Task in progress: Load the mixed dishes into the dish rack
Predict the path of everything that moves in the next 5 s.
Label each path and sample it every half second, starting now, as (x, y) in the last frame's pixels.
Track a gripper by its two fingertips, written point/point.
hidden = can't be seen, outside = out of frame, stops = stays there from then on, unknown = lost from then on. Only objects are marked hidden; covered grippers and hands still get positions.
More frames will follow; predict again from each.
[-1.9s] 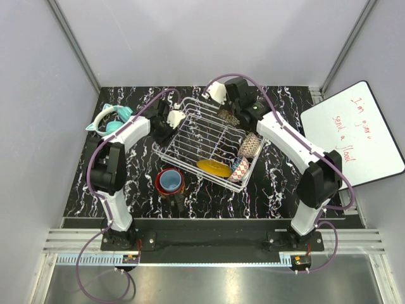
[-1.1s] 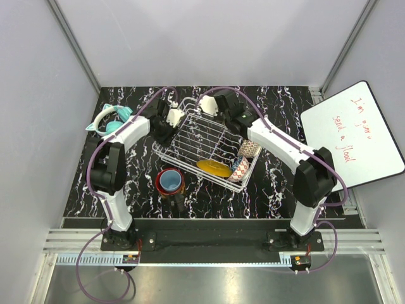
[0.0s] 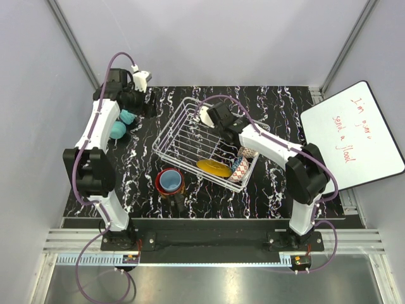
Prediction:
white wire dish rack: (211, 143) (211, 143) (211, 143) (211, 143) (211, 141) (210, 136) (208, 130) stops
dark floral plate: (233, 130) (233, 130) (233, 130) (233, 130) (233, 127) (232, 119) (229, 111) stops
yellow plate: (214, 168) (214, 168) (214, 168) (214, 168) (216, 166) (218, 158) (218, 151) stops
brown patterned bowl: (249, 146) (249, 146) (249, 146) hidden (248, 143) (245, 134) (242, 124) stops
red and blue patterned bowl: (239, 169) (239, 169) (239, 169) (239, 169) (240, 166) (242, 155) (242, 145) stops
robot's left gripper: (140, 109)/(156, 114) (141, 111)/(156, 117) (146, 124)/(160, 129) (148, 128)/(161, 133) (148, 134)/(161, 140) (149, 141)/(162, 145) (152, 145)/(165, 149) (152, 143)/(164, 148) (136, 134)/(151, 138) (140, 142)/(155, 146) (142, 146)/(156, 150)
robot's right gripper: (231, 131)/(236, 121) (230, 129)/(239, 116) (242, 146)/(258, 143) (242, 173)/(257, 172) (253, 168)/(255, 168) (257, 153)/(257, 153) (255, 139)/(255, 139) (253, 132)/(265, 133) (194, 136)/(206, 129) (176, 171)/(182, 164) (173, 181)/(176, 177)

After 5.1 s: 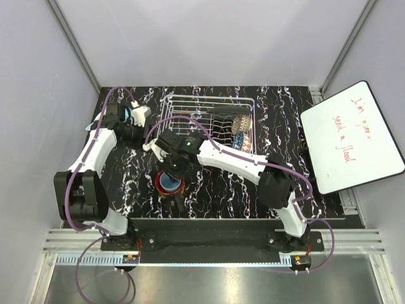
light blue cup: (170, 181) (170, 181) (170, 182) (169, 182) (169, 181) (187, 154) (204, 122) (196, 105) (191, 97) (189, 97) (191, 87)
robot's left gripper: (142, 145)/(156, 150) (142, 147)/(156, 151) (142, 147)/(156, 151) (142, 147)/(156, 151) (142, 147)/(156, 151) (142, 111)/(158, 116) (181, 109)/(181, 99) (189, 106)/(188, 98) (192, 107)/(190, 100) (192, 106)/(191, 101) (188, 102)/(186, 97)
robot's right gripper: (173, 182)/(176, 178) (171, 178)/(176, 171) (172, 177)/(176, 171) (173, 177)/(176, 174) (175, 175)/(175, 175) (178, 142)/(178, 142) (214, 121)/(214, 121) (206, 104)/(206, 104) (200, 99)/(200, 99) (196, 100)/(196, 100) (205, 102)/(207, 107)

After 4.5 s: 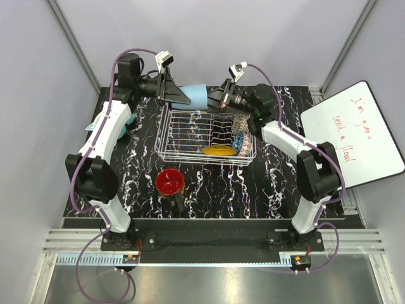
light blue cup: (189, 98) (192, 87) (194, 76) (183, 71) (188, 72) (197, 69) (180, 94) (183, 93) (176, 123) (181, 118) (180, 117)
robot's left gripper: (192, 106)/(191, 101) (187, 102)/(185, 97) (196, 85)/(191, 82) (185, 78)/(182, 78) (196, 78)/(194, 81) (189, 70)/(200, 77) (168, 98)/(180, 106) (167, 90)/(178, 102) (164, 118)/(166, 132) (169, 108)/(168, 122) (169, 103)/(167, 118)
robot's right gripper: (196, 100)/(196, 100) (210, 103)/(212, 107) (251, 100)/(252, 104) (255, 96)/(257, 101) (247, 101)/(250, 106) (239, 96)/(243, 100) (246, 112)/(251, 115) (245, 124)/(251, 126) (248, 130)/(254, 131) (251, 132)/(257, 134) (251, 132)/(257, 134)

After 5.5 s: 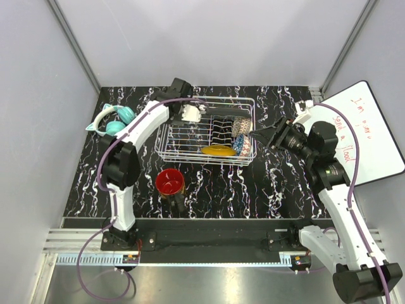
light blue cup: (176, 114) (173, 106) (168, 106) (172, 106) (173, 113) (176, 117) (178, 124) (177, 130) stops
robot's left gripper: (164, 101)/(161, 117) (166, 104)/(160, 117) (169, 99)/(160, 112) (175, 103)/(166, 114) (174, 105)/(164, 116) (177, 102)/(164, 116) (173, 91)/(162, 109) (158, 72)/(156, 94) (160, 110)/(161, 131) (168, 102)/(172, 121) (174, 113)/(173, 132)
robot's right gripper: (250, 132)/(256, 134) (252, 135)/(258, 136) (253, 135)/(259, 137) (254, 135)/(260, 137) (254, 135)/(260, 137) (254, 135)/(260, 137) (253, 137)/(261, 139) (252, 143)/(261, 145) (251, 145)/(261, 147) stops

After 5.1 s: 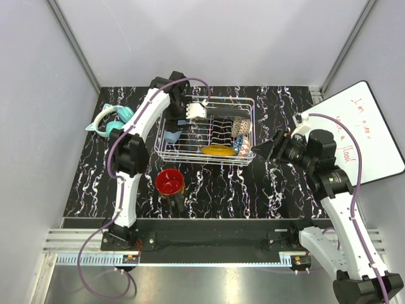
light blue cup: (174, 132) (174, 134) (172, 138) (171, 138) (171, 139) (171, 141) stops
robot's left gripper: (175, 113)/(174, 132) (177, 119)/(175, 131) (175, 124)/(175, 128) (175, 116)/(174, 128) (179, 129)/(177, 140) (172, 128)/(170, 140) (174, 118)/(173, 129) (175, 133)/(173, 144) (171, 133)/(169, 145) (169, 136)/(167, 148) (167, 143)/(166, 150)
robot's right gripper: (252, 147)/(262, 150) (254, 149)/(263, 151) (253, 148)/(262, 151) (254, 149)/(262, 152) (254, 151)/(263, 154) (254, 154)/(263, 157) (255, 155)/(264, 158) (256, 157)/(265, 160) (256, 159)/(265, 162) stops

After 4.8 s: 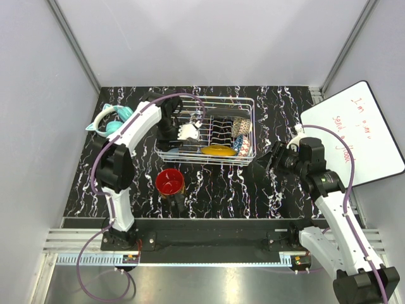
white wire dish rack: (207, 130) (207, 130) (207, 130) (207, 130) (207, 130) (209, 131) (217, 133) (222, 134) (226, 134) stops
dark floral plate: (229, 113) (229, 113) (229, 113) (229, 113) (229, 113) (231, 114) (237, 117) (242, 117) (245, 117) stops
light blue cup: (170, 144) (170, 143) (173, 125) (177, 109) (180, 116) (182, 116) (188, 118) (194, 118) (201, 118) (208, 111) (215, 101)
yellow plate: (218, 150) (218, 150) (218, 150) (218, 150) (218, 150) (221, 151) (229, 155) (234, 155) (238, 156) stops
brown patterned bowl: (241, 127) (241, 127) (241, 127) (241, 127) (241, 127) (244, 128) (251, 131) (256, 131) (259, 131) stops
red and blue patterned bowl: (242, 146) (242, 146) (242, 146) (242, 146) (242, 146) (244, 147) (253, 150) (258, 150) (262, 150) stops
robot's left gripper: (168, 141)/(166, 152) (166, 148)/(166, 148) (170, 135)/(170, 135) (168, 119)/(168, 119) (173, 120)/(173, 120) (174, 120)/(174, 120) (179, 125)/(179, 125) (183, 127)/(183, 127) (188, 121)/(188, 121) (200, 105)/(200, 105) (205, 102)/(205, 102)
robot's right gripper: (256, 160)/(266, 163) (256, 162)/(265, 165) (256, 162)/(265, 165) (259, 137)/(271, 141) (253, 139)/(263, 143) (255, 142)/(256, 142) (268, 148)/(269, 148) (272, 143)/(279, 145) (263, 106)/(281, 113) (231, 100)/(236, 109) (230, 88)/(228, 96)

